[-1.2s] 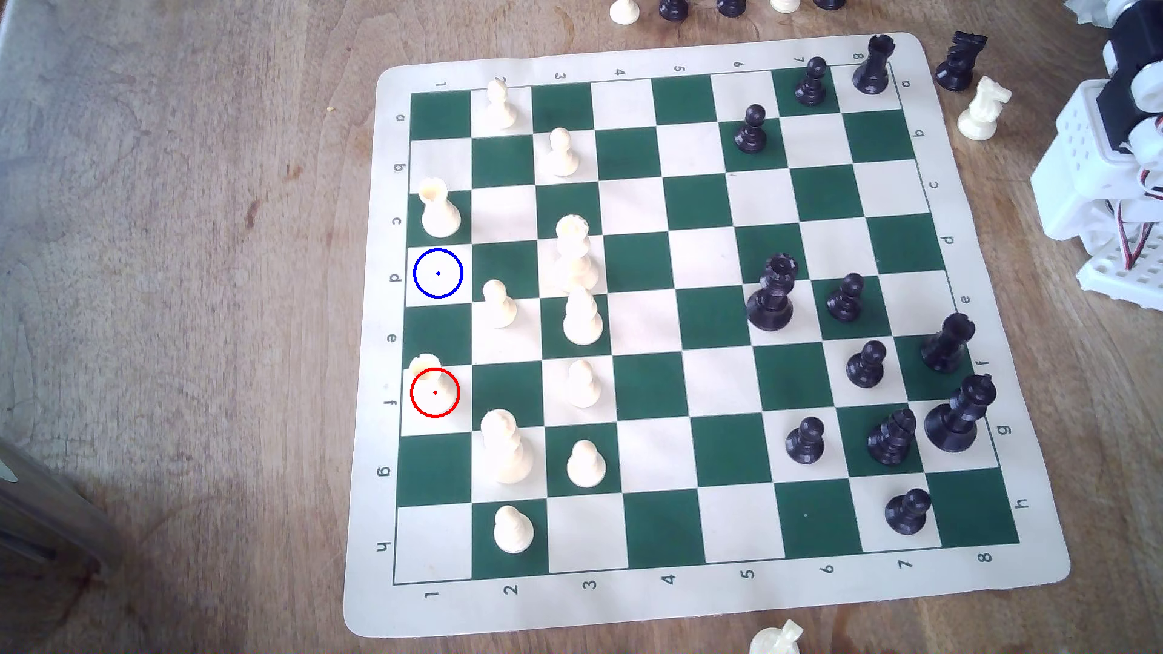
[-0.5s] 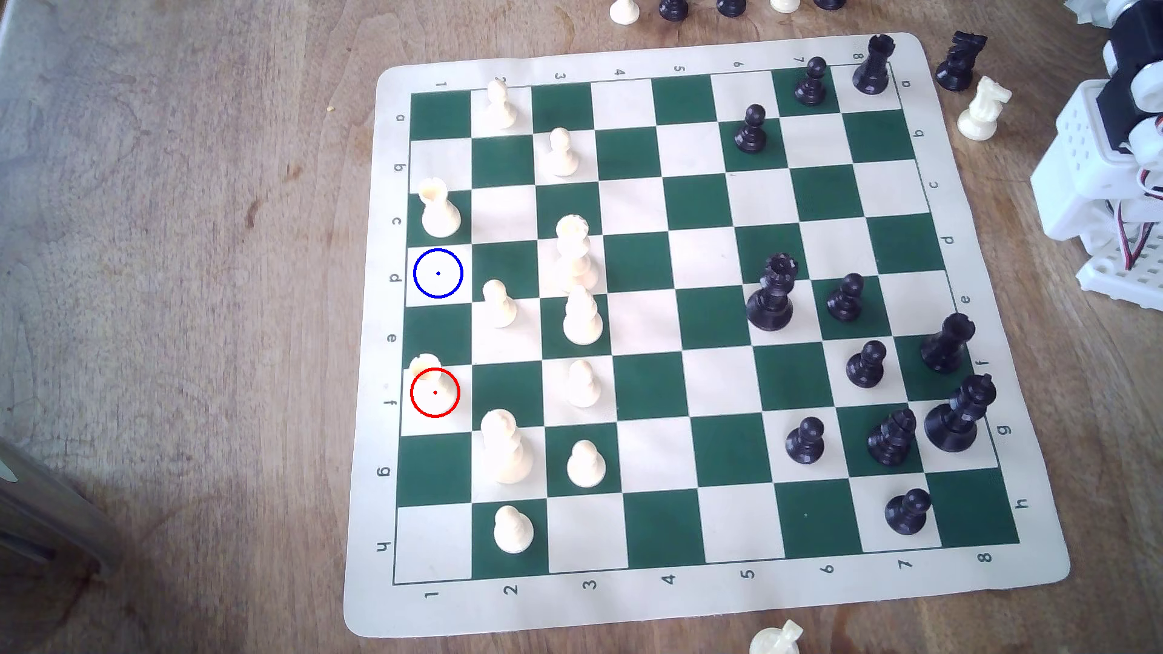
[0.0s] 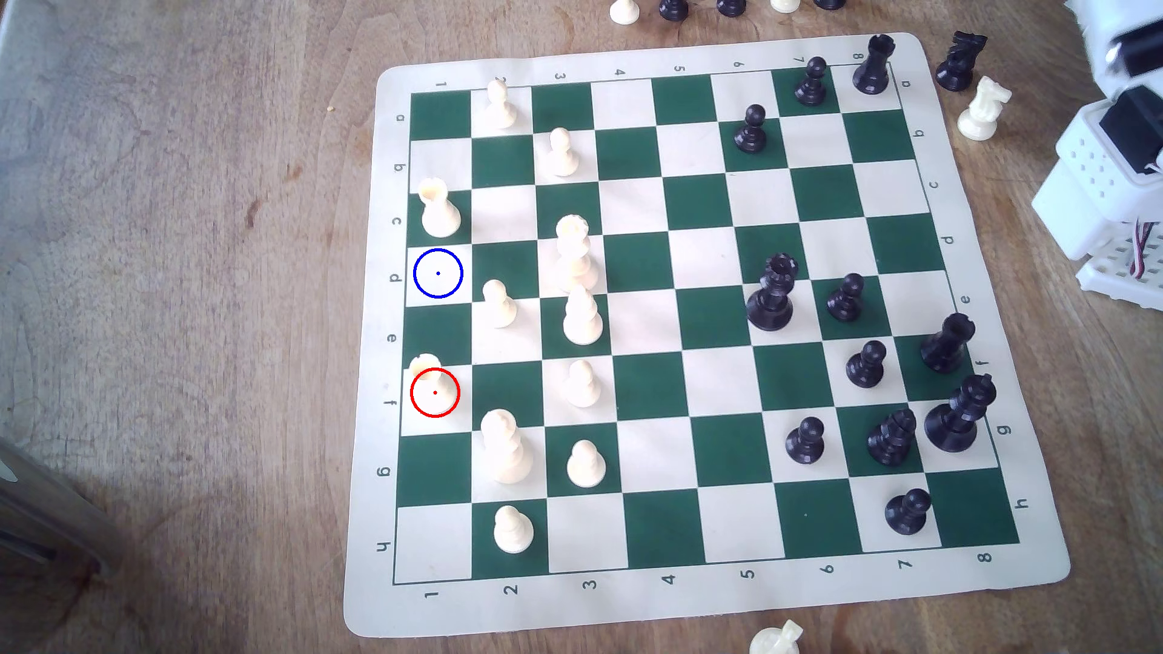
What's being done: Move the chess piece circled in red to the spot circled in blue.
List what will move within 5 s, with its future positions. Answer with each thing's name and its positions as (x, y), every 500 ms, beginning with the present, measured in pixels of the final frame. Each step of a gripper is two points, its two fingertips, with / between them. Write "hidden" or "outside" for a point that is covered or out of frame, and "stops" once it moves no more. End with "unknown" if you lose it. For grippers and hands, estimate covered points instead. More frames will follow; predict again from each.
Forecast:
gripper: outside (829, 168)/(833, 175) (578, 236)/(583, 249) (442, 295)/(450, 334) (423, 329)/(428, 371) (415, 334)/(419, 370) (407, 361)/(412, 397) (408, 363)/(413, 400) (412, 357)/(416, 395) (406, 347)/(410, 385) (404, 333)/(407, 371)

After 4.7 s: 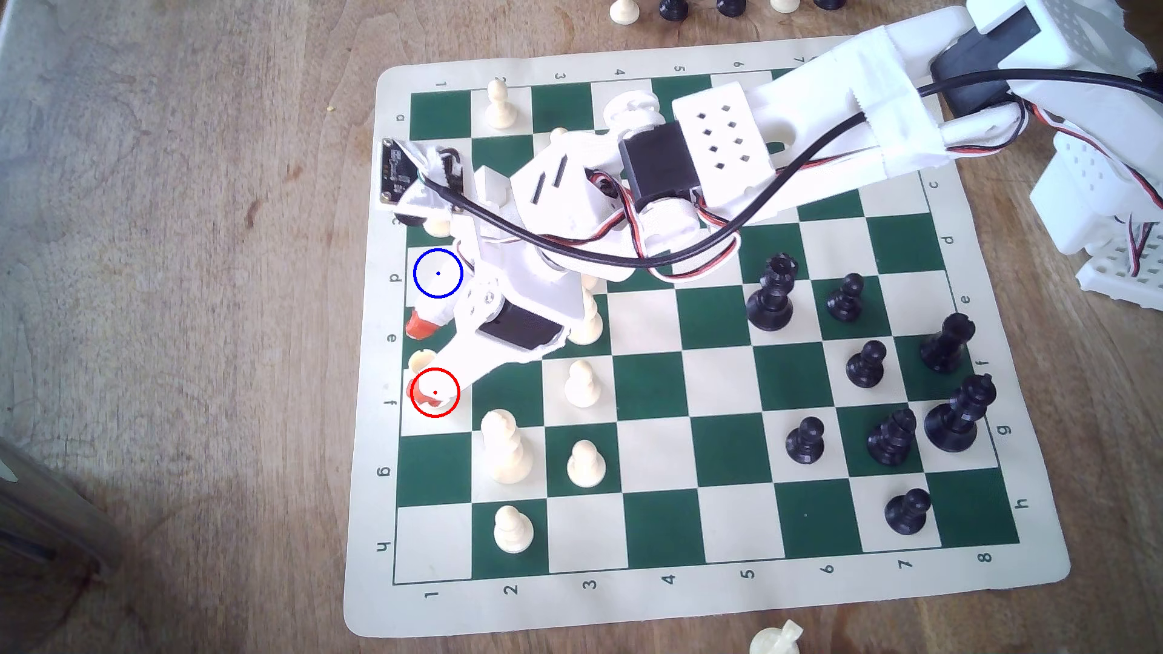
white chess rook: (431, 383) (431, 383) (431, 383) (431, 384) (432, 385) (433, 385) (433, 383) (423, 359) (403, 267) (421, 245) (433, 260)
gripper: (405, 343)/(409, 381) (407, 344)/(411, 382) (423, 363)/(428, 400) (426, 361)/(427, 362) (422, 363)/(427, 410) (428, 379)/(432, 424) (425, 371)/(427, 404) (422, 371)/(424, 387) (382, 268)/(382, 284) (398, 225)/(398, 240) (418, 240)/(418, 255)

